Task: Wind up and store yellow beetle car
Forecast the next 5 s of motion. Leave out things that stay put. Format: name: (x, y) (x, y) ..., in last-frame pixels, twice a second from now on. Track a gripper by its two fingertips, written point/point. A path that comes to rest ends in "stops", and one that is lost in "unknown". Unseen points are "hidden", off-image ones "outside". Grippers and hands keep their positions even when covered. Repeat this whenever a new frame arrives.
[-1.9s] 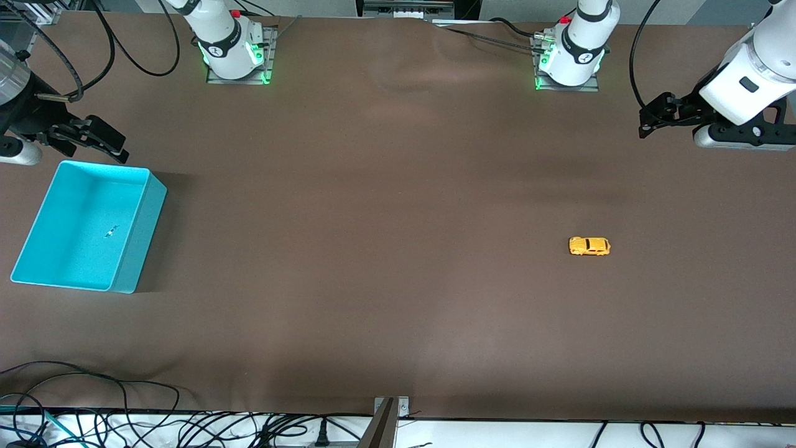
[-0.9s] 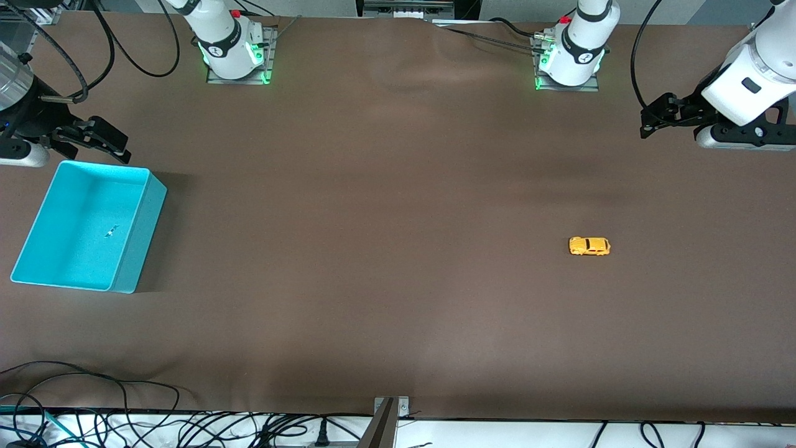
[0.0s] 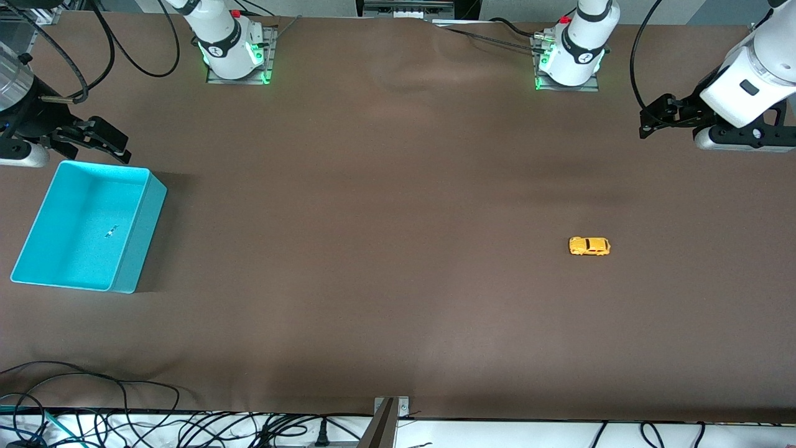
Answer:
robot's left gripper: (643, 133)/(692, 135) (643, 133)/(692, 135) (642, 132)/(690, 134) (633, 138)/(679, 151) (647, 162)/(681, 189) (639, 180)/(662, 212) (623, 202)/(636, 235) (603, 224)/(611, 255) (597, 231)/(603, 257) (595, 233)/(600, 258) (594, 240)/(597, 254)
robot's right gripper: (76, 155)/(125, 158) (76, 155)/(125, 159) (80, 158)/(128, 161) (83, 161)/(131, 164) (86, 164)/(134, 167) (91, 172)/(137, 176) (82, 171)/(129, 176) (74, 167)/(121, 172) (60, 165)/(108, 171) (68, 168)/(116, 173) (67, 168)/(114, 173)

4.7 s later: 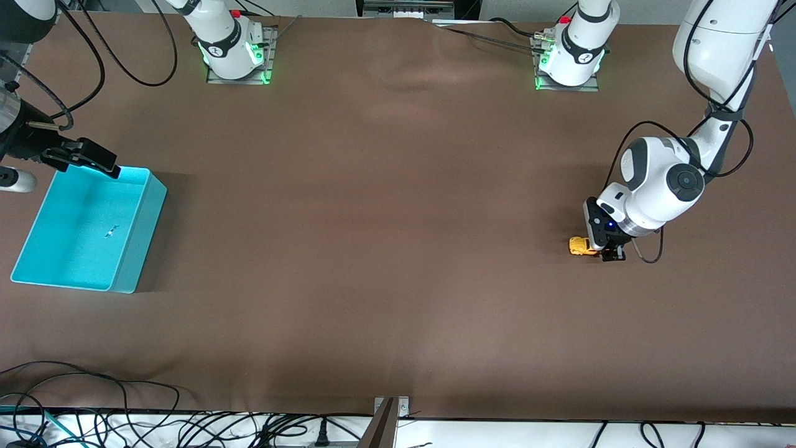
yellow beetle toy car: (590, 246) (584, 247) (562, 245) (558, 241) (593, 242) (631, 243) (644, 244) (556, 244) (381, 253) (204, 279) (160, 292)
robot's left gripper: (594, 237)/(598, 256) (592, 240)/(595, 254) (565, 236)/(566, 250) (556, 232)/(557, 246) (595, 234)/(597, 248) (645, 236)/(648, 250) (654, 236)/(657, 254) (654, 226)/(658, 259) (669, 216)/(679, 253) (657, 213)/(667, 251) (652, 210)/(662, 248)
robot's right gripper: (68, 168)/(115, 173) (68, 168)/(115, 174) (67, 168)/(115, 174) (67, 168)/(115, 174) (67, 168)/(114, 174) (66, 169)/(113, 175) (66, 169)/(113, 175) (68, 170)/(115, 176) (70, 172)/(116, 178) (75, 179)/(121, 185) (83, 188)/(130, 189)

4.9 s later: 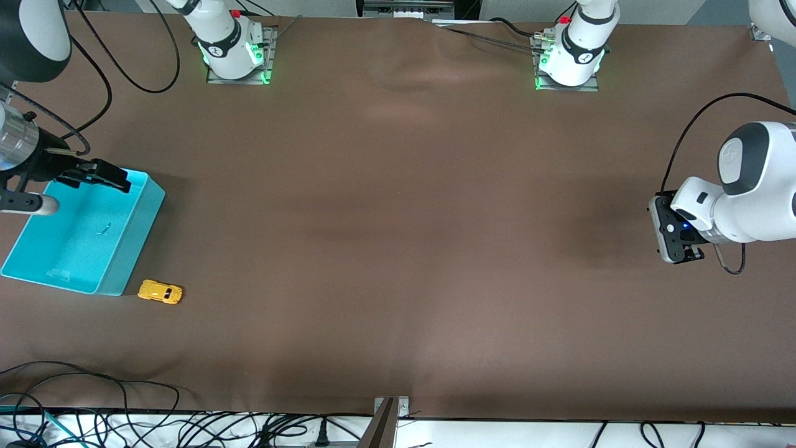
robot's left gripper: (652, 211)/(662, 248) (661, 205)/(682, 242) (666, 183)/(704, 212) (667, 157)/(719, 171) (662, 122)/(714, 132) (663, 124)/(716, 133) (669, 129)/(722, 137) (665, 132)/(719, 142) (667, 135)/(722, 145) stops
robot's right gripper: (81, 184)/(127, 188) (110, 225)/(153, 209) (146, 263)/(176, 234) (160, 283)/(182, 251) (144, 293)/(163, 260) (149, 299)/(165, 266) (152, 306)/(164, 272) (161, 303)/(171, 270) (163, 299)/(170, 276) (166, 306)/(171, 289) (155, 294)/(160, 276)

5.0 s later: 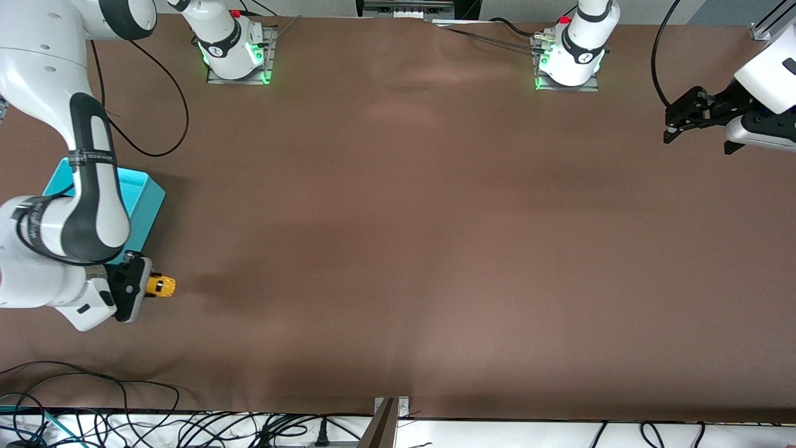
yellow beetle toy car: (153, 285) (113, 256) (82, 243) (90, 239) (88, 238) (86, 237) (90, 238) (97, 240) stops
robot's right gripper: (153, 292)/(157, 274) (109, 261)/(114, 243) (82, 249)/(86, 232) (92, 247)/(95, 231) (87, 242)/(90, 226) (86, 244)/(89, 229) (89, 247)/(92, 227) (86, 255)/(92, 222) (63, 250)/(77, 216) (37, 241)/(68, 211) (40, 229)/(83, 211)

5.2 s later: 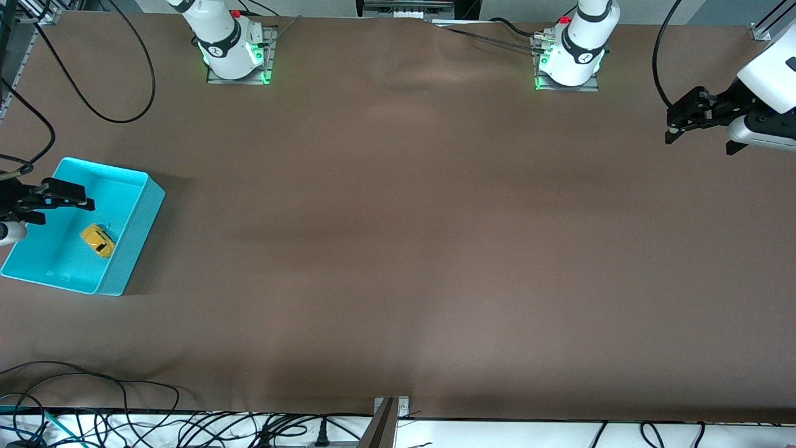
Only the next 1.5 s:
robot's right gripper: (48, 219)/(93, 206) (49, 195)/(97, 188) (55, 173)/(105, 171) (59, 151)/(109, 150)

